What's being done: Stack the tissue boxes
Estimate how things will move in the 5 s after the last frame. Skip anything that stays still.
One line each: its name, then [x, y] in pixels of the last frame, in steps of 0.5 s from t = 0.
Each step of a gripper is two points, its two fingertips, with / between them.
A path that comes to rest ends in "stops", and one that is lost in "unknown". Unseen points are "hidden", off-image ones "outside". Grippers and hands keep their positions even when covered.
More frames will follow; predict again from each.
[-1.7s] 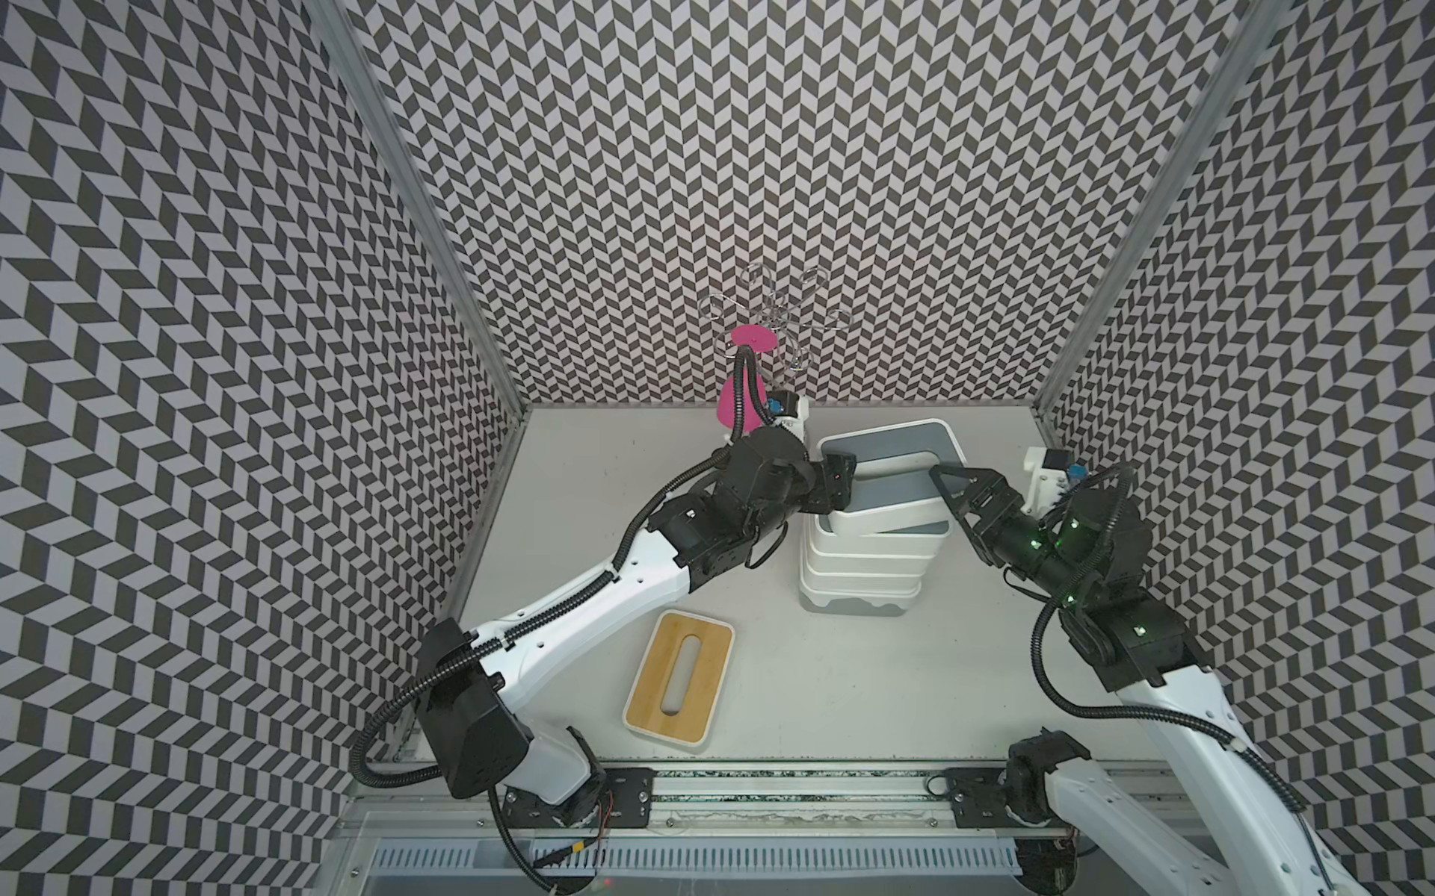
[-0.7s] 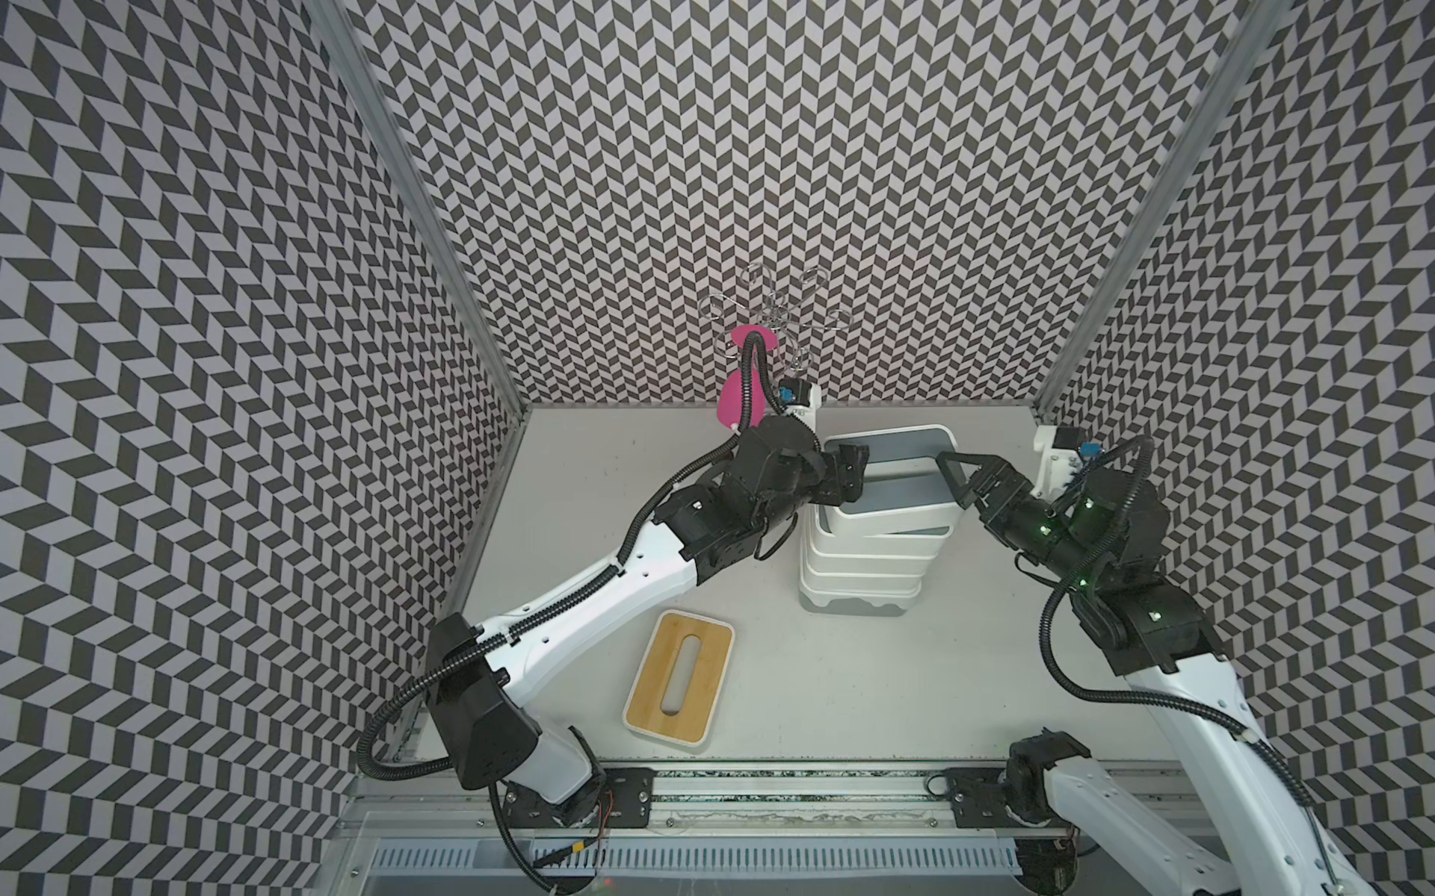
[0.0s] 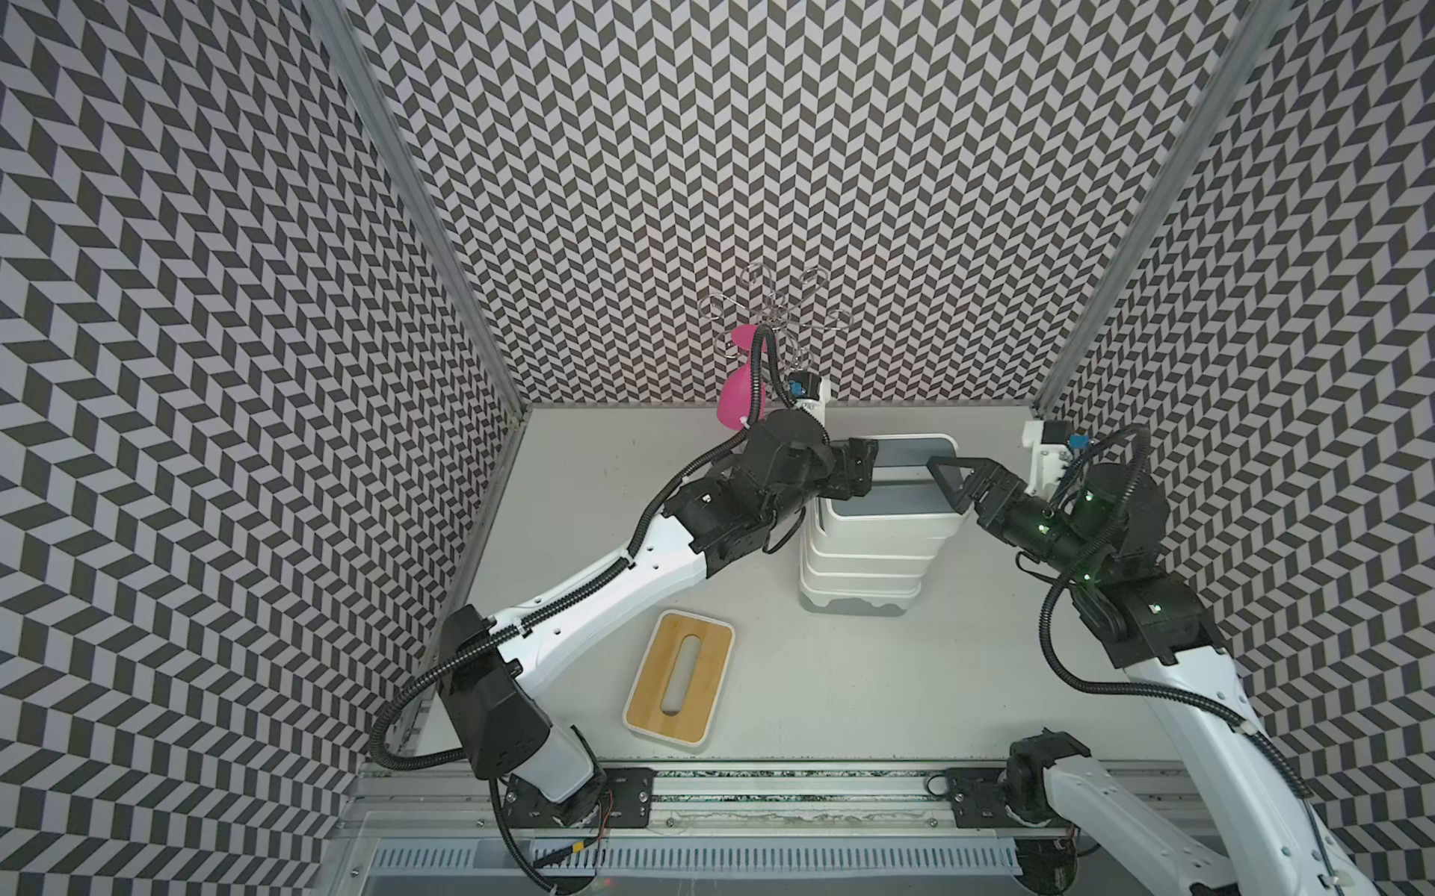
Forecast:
robot's left gripper: [826, 442]/[878, 446] [818, 431]/[874, 434] [798, 461]/[854, 463] [817, 468]/[872, 471] [820, 453]/[876, 457] [821, 448]/[877, 452] [818, 447]/[876, 450] [806, 444]/[867, 446] [796, 467]/[855, 472] [807, 475]/[864, 481] [812, 479]/[869, 486]
robot's right gripper: [929, 462]/[959, 484] [927, 462]/[958, 485] [929, 459]/[961, 480] [923, 462]/[956, 481] [922, 463]/[954, 481] [921, 461]/[953, 479] [919, 457]/[951, 476] [933, 461]/[971, 481] [944, 504]/[986, 518] [932, 524]/[975, 538] [934, 523]/[979, 537]

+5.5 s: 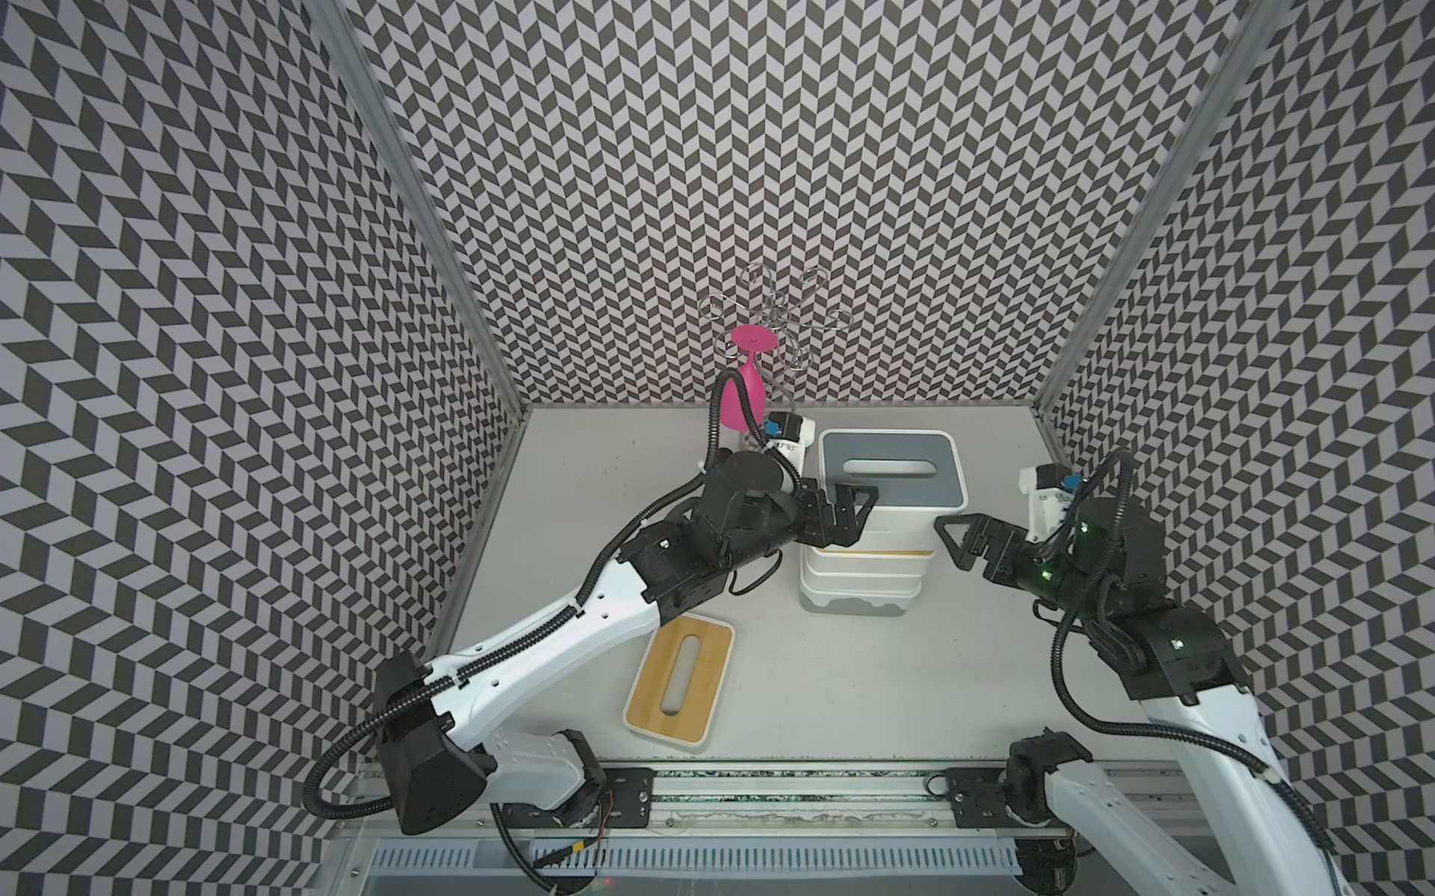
robot's left gripper: [818, 484]/[876, 492] [804, 474]/[863, 481] [786, 485]/[836, 488] [805, 489]/[849, 494] [807, 490]/[851, 495] [812, 493]/[855, 498] [817, 491]/[860, 497] [813, 488]/[857, 494] [766, 523]/[810, 528] [728, 631]/[777, 636] [697, 665]/[748, 664]
robot's right gripper: [939, 521]/[987, 535] [936, 526]/[983, 536] [927, 531]/[966, 537] [921, 529]/[955, 531] [920, 528]/[954, 526] [921, 527]/[951, 524] [922, 527]/[950, 524] [924, 527]/[953, 524] [925, 541]/[961, 538] [909, 584]/[938, 580] [901, 598]/[923, 595]

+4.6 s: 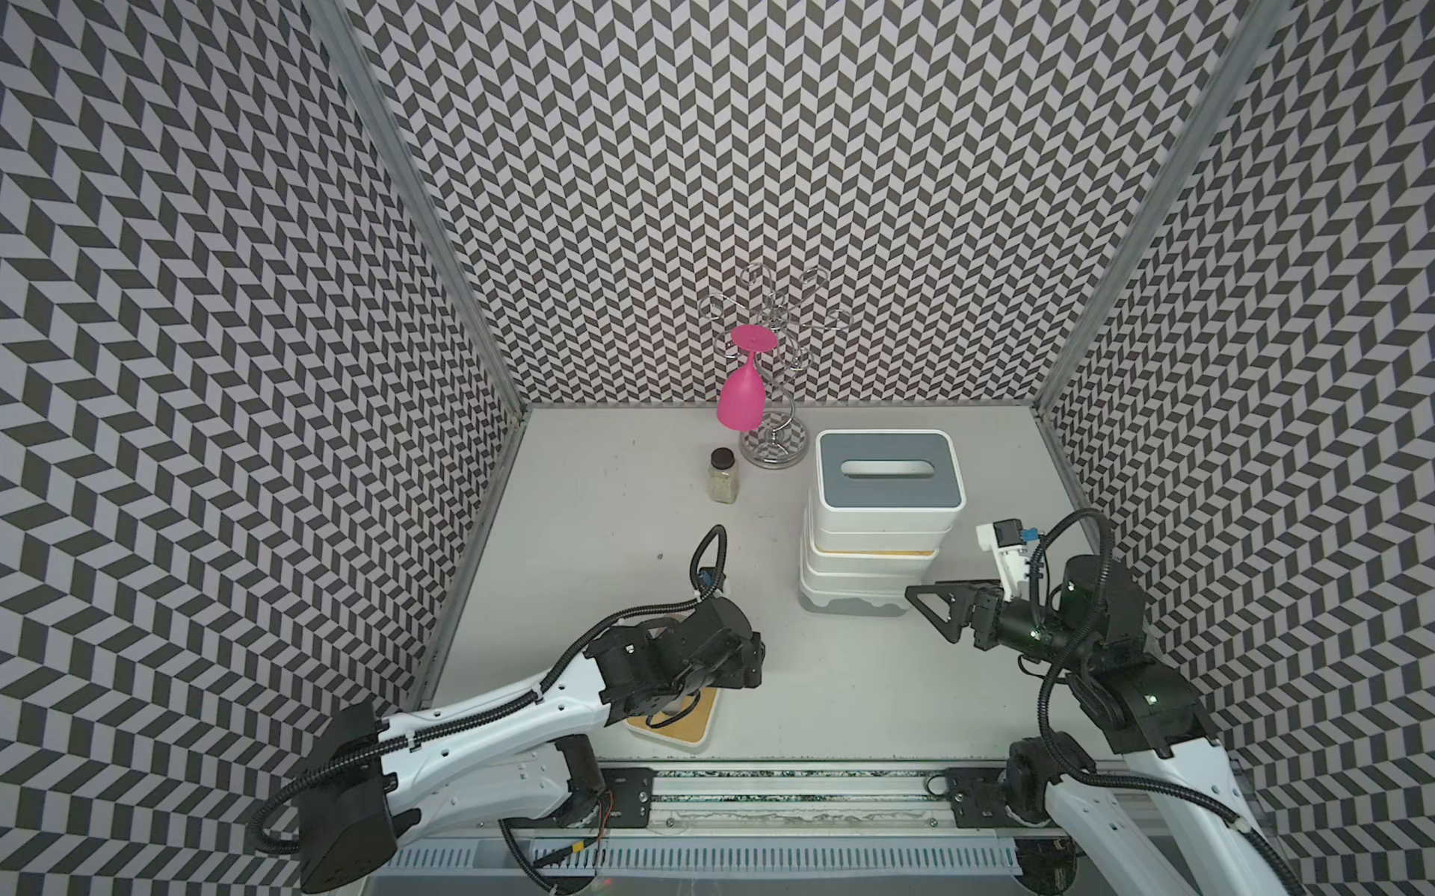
white tissue box with bamboo lid: [679, 674] [679, 674] [679, 674] [681, 672] [689, 652] [710, 591] [751, 544] [792, 497] [829, 458] [846, 452] [862, 448]
robot's left gripper: [713, 648]/[763, 651] [696, 663]/[747, 662] [685, 668]/[736, 669] [691, 678]/[726, 683] [704, 654]/[733, 659] [716, 579]/[747, 586] [751, 498]/[784, 518] [816, 478]/[843, 507] [840, 478]/[865, 510] [848, 464]/[878, 504] [770, 384]/[838, 436]
robot's right gripper: [906, 592]/[932, 588] [901, 598]/[923, 594] [898, 596]/[921, 593] [898, 596]/[920, 593] [903, 587]/[926, 585] [923, 570]/[937, 562] [919, 500]/[925, 498] [876, 470]/[886, 474] [865, 459]/[876, 461] [878, 445]/[886, 449] [912, 424]/[916, 435]

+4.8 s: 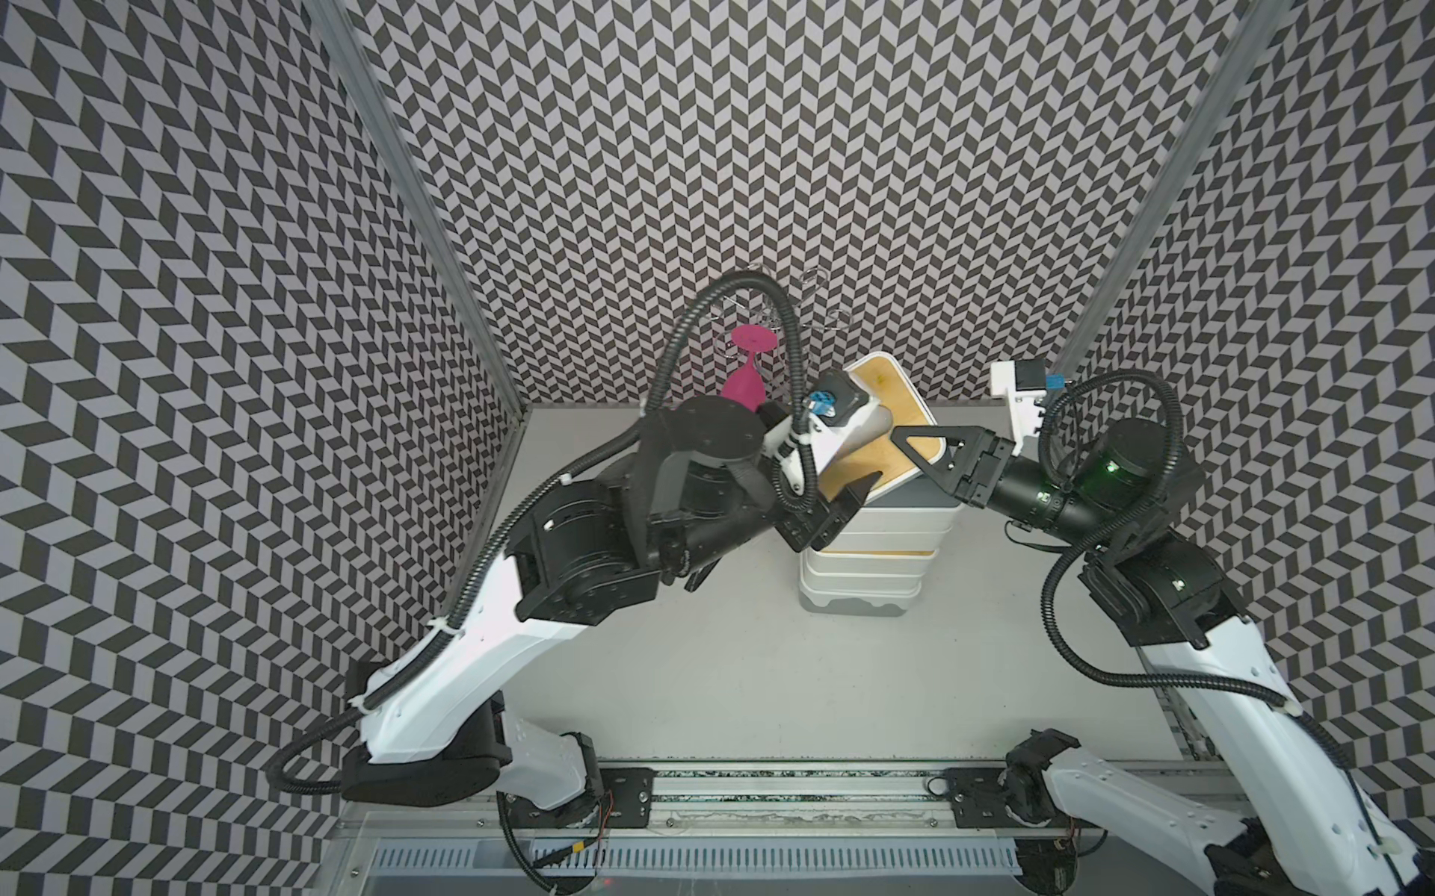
white tissue box with bamboo lid: [857, 448] [870, 448] [883, 448] [889, 448] [893, 451] stops
robot's left gripper: [826, 420]/[877, 474] [740, 378]/[811, 406] [757, 400]/[814, 408] [793, 421]/[850, 428] [803, 424]/[860, 429] [797, 424]/[854, 428] [799, 423]/[857, 425] [807, 428]/[865, 432] [822, 429]/[882, 436] [830, 428]/[891, 436] [791, 418]/[859, 424]
robot's right gripper: [895, 432]/[901, 439] [925, 422]/[928, 439] [939, 430]/[943, 453] [940, 433]/[944, 457] [941, 426]/[945, 456] [942, 429]/[954, 467] [956, 431]/[975, 471] [970, 431]/[993, 470] [950, 422]/[983, 453] [939, 426]/[975, 452] [975, 411]/[1018, 438]

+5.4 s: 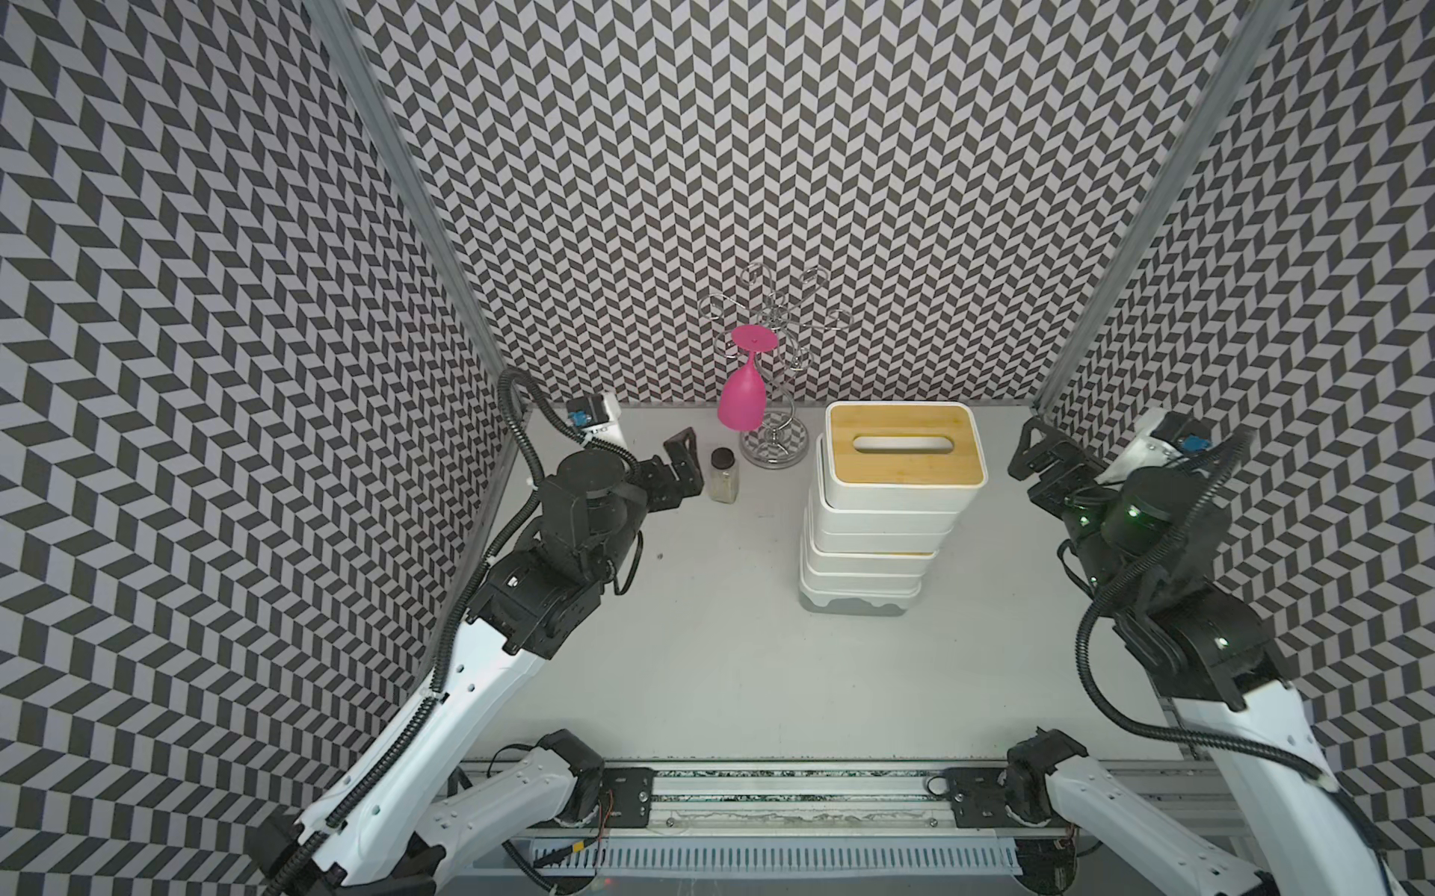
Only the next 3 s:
robot's left gripper: [627, 447]/[692, 433] [537, 540]/[587, 506] [544, 561]/[599, 542] [570, 533]/[626, 527] [569, 516]/[626, 511] [580, 513]/[636, 514] [581, 513]/[637, 514]
robot's right gripper: [1029, 422]/[1090, 460] [1026, 496]/[1083, 534] [968, 517]/[1024, 534] [940, 512]/[996, 512] stops

